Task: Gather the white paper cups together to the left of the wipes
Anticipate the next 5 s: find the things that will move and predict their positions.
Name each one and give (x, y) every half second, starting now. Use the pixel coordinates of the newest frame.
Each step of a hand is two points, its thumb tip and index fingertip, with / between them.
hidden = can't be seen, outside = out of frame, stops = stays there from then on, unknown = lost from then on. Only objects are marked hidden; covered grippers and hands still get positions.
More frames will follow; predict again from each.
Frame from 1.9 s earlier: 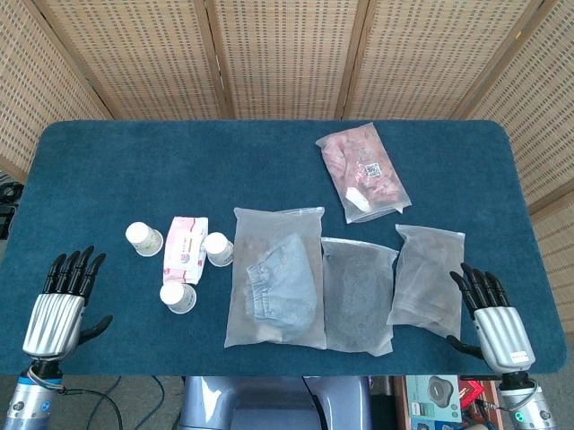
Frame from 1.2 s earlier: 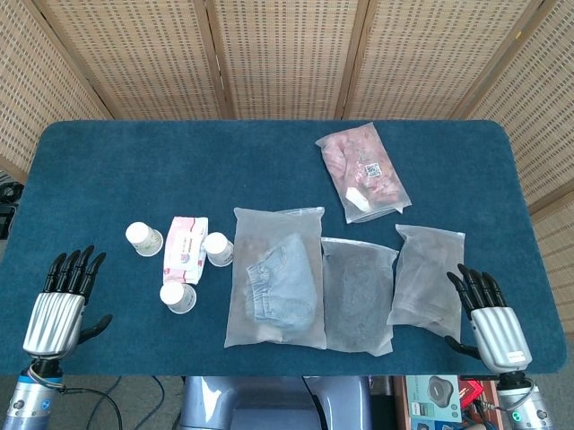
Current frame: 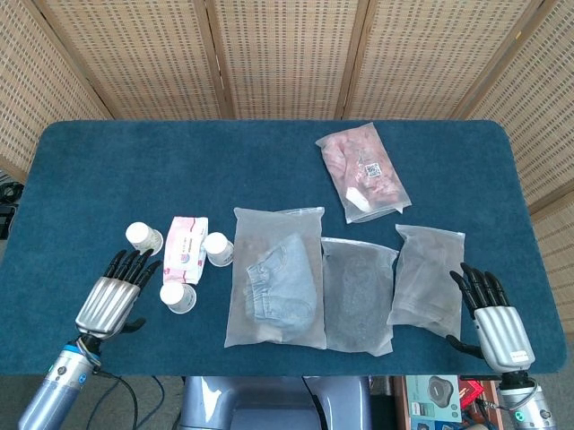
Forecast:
white paper cup: (178, 297) (178, 297) (178, 297) (178, 296) (173, 287) (146, 254) (102, 221) (90, 219) (101, 227) (110, 232) (115, 232)
left robot hand: (144, 321)/(160, 262) (164, 314)/(184, 262) (171, 314)/(187, 273) (169, 312)/(182, 278) (164, 302)/(174, 269) (137, 274)/(146, 236) (92, 241)/(98, 204) (84, 236)/(86, 202) (95, 242)/(97, 211) (105, 247)/(106, 217) (110, 248)/(111, 213)

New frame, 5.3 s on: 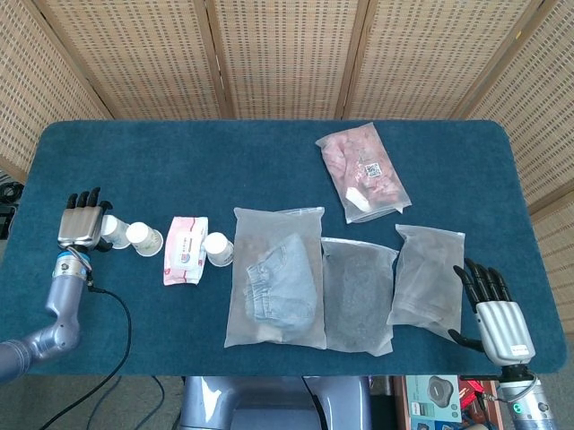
white paper cup: (218, 249) (218, 249) (218, 249) (218, 249) (218, 249) (218, 249) (218, 250) (217, 248) (190, 224) (138, 210) (116, 219)
left robot hand: (110, 247)/(111, 207) (114, 243)/(115, 202) (145, 244)/(154, 197) (184, 255)/(200, 205) (199, 261)/(214, 212) (205, 263)/(220, 218) (211, 264)/(225, 226) (209, 262)/(221, 229) (181, 240)/(189, 205) (130, 226)/(133, 191) (109, 233)/(110, 200)
right robot hand: (449, 331)/(454, 266) (448, 331)/(453, 267) (449, 332)/(455, 267) (454, 331)/(462, 265) stops

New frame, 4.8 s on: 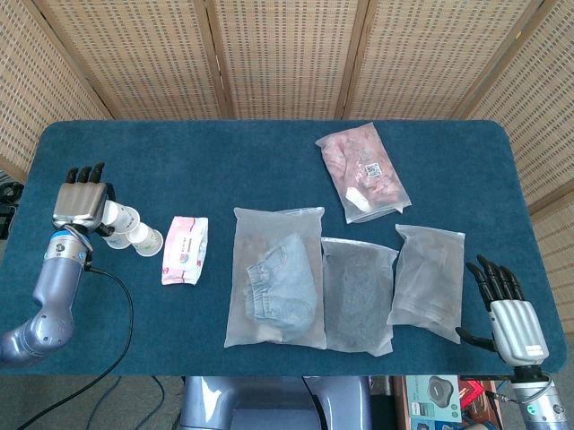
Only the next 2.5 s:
left robot hand: (112, 232)/(113, 198) (105, 235)/(106, 202) (106, 237)/(107, 202) (109, 235)/(109, 185) (121, 238)/(124, 179) (132, 292)/(135, 228)

